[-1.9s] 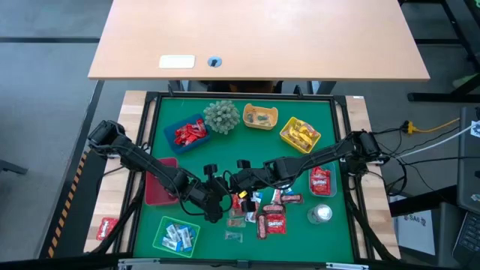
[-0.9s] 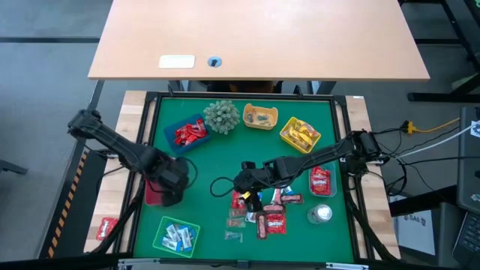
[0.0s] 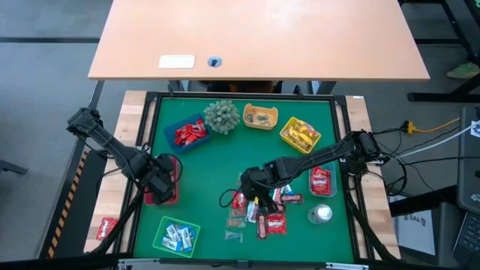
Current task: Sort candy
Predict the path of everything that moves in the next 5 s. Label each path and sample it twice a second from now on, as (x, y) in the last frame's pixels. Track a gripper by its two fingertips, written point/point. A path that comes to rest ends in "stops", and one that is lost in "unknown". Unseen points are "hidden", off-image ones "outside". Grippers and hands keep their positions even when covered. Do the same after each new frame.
pink and white candy packet: (252, 212) (252, 212) (251, 211) hidden hidden hidden hidden (219, 188) (219, 189) (220, 190) hidden
robot's left gripper: (154, 179)/(157, 184) (163, 179)/(167, 185) (169, 182)/(173, 188) (171, 181)/(175, 187) (191, 182)/(194, 189) (205, 189)/(206, 197) (215, 185)/(216, 192) (215, 187)/(215, 193) (215, 190)/(215, 190) (214, 191)/(214, 191) (190, 188)/(190, 188)
robot's right gripper: (255, 205)/(251, 193) (257, 212)/(250, 202) (258, 208)/(251, 199) (257, 206)/(254, 202) (252, 198)/(250, 196) (235, 190)/(234, 187) (228, 190)/(227, 187) (224, 191)/(224, 188) (225, 191)/(224, 188) (226, 192)/(224, 183) (250, 189)/(248, 180)

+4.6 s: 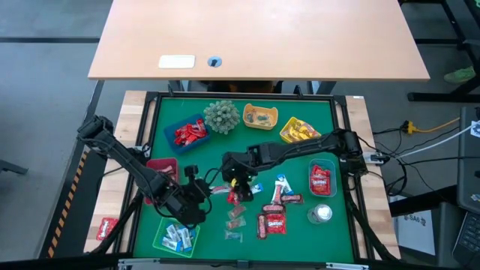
pink and white candy packet: (277, 194) hidden hidden (277, 194) (277, 194) (277, 194) (276, 196) (275, 197) hidden hidden (201, 181)
robot's left gripper: (212, 192)/(212, 192) (182, 187)/(182, 187) (156, 187)/(156, 187) (156, 183)/(156, 184) (165, 180)/(168, 184) (173, 182)/(176, 187) (173, 182)/(177, 187) (179, 180)/(183, 184) (192, 180)/(195, 185) (202, 183)/(204, 188) (190, 200)/(191, 205)
robot's right gripper: (231, 192)/(230, 181) (251, 189)/(248, 180) (268, 195)/(264, 186) (279, 196)/(274, 187) (285, 195)/(278, 187) (279, 196)/(272, 188) (280, 198)/(274, 191) (277, 196)/(274, 192) (269, 193)/(267, 189) (246, 179)/(244, 175) (208, 181)/(207, 176)

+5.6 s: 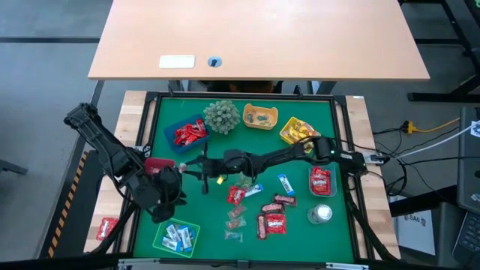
pink and white candy packet: (184, 168) (169, 164) hidden hidden hidden (165, 173) stops
red Skittles packet: (235, 196) (235, 196) (235, 196) (235, 196) (235, 196) (235, 196) (235, 196) (236, 195) (241, 194) (250, 194) (259, 194)
robot's left gripper: (185, 199)/(186, 204) (187, 196)/(187, 201) (187, 195)/(187, 201) (187, 195)/(188, 200) (192, 192)/(193, 197) (214, 195)/(215, 201) (221, 201)/(223, 210) (228, 197)/(230, 204) (229, 194)/(232, 200) (234, 198)/(235, 198) (252, 199)/(252, 199)
robot's right gripper: (180, 169)/(180, 164) (165, 167)/(166, 162) (165, 170)/(165, 163) (168, 172)/(169, 158) (197, 168)/(194, 155) (246, 172)/(242, 158) (283, 181)/(280, 167) (290, 185)/(288, 171) (284, 190)/(282, 176) (279, 191)/(277, 177) (274, 197)/(270, 182)

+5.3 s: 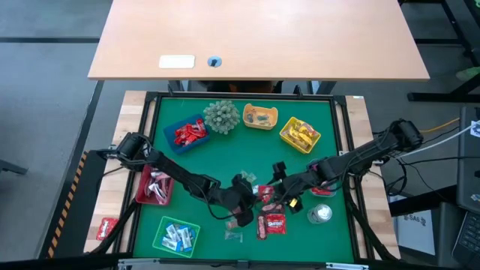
red Skittles packet: (264, 194) (276, 191) (288, 187) (300, 184) (318, 182) stops
robot's left gripper: (261, 201)/(261, 201) (262, 201)/(262, 201) (262, 198)/(263, 201) (262, 197)/(263, 202) (262, 197)/(263, 202) (261, 203)/(261, 209) (243, 206)/(244, 214) (238, 206)/(239, 214) (232, 205)/(233, 213) (233, 203)/(234, 209) (236, 205)/(237, 209)
robot's right gripper: (273, 198)/(268, 185) (270, 193)/(268, 187) (273, 190)/(272, 190) (302, 179)/(302, 179) (327, 171)/(327, 170) (330, 175)/(330, 168) (326, 179)/(326, 168) (319, 181)/(320, 171) (318, 182)/(319, 171) (317, 182)/(317, 172) (314, 183)/(315, 173)

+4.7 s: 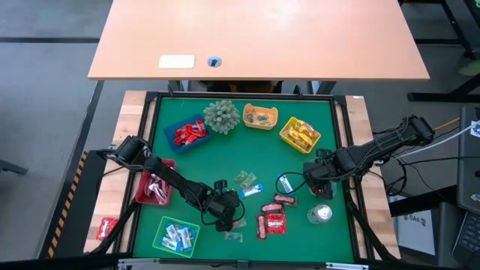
red candy in clear wrapper: hidden hidden hidden (266, 135) (261, 115) (258, 116) (256, 117) stops
robot's left gripper: (234, 204)/(234, 208) (240, 205)/(240, 208) (258, 188)/(259, 191) (267, 131)/(268, 133) (258, 106)/(260, 108) (257, 106)/(260, 108) (259, 109)/(263, 113) (267, 120)/(271, 127) (272, 134)/(274, 141) (273, 146)/(276, 154) (274, 151)/(276, 159)
robot's right gripper: (315, 183)/(316, 172) (314, 184)/(314, 173) (311, 184)/(311, 174) (310, 181)/(310, 171) (301, 185)/(301, 174) (298, 186)/(298, 175) (295, 189)/(295, 178) (290, 204)/(287, 194) (294, 223)/(289, 211) (288, 235)/(283, 224) (283, 236)/(278, 225)

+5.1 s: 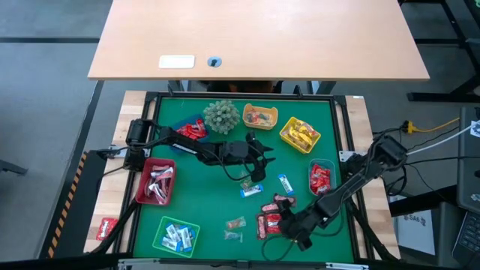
red Skittles packet: (276, 224) (273, 225) (270, 227) (277, 218) (289, 202) (308, 187) (319, 177) stops
robot's left gripper: (274, 151)/(276, 159) (274, 152)/(276, 160) (274, 151)/(275, 159) (271, 151)/(272, 159) (263, 162)/(265, 170) (257, 168)/(259, 176) (248, 172)/(250, 179) (239, 173)/(241, 180) (238, 174)/(241, 181) (237, 176)/(239, 182) (238, 179)/(238, 179)
robot's right gripper: (283, 235)/(278, 225) (281, 231)/(277, 223) (277, 230)/(276, 229) (280, 225)/(280, 225) (297, 205)/(297, 205) (318, 186)/(318, 186) (326, 180)/(325, 179) (325, 185)/(323, 177) (323, 188)/(321, 178) stops

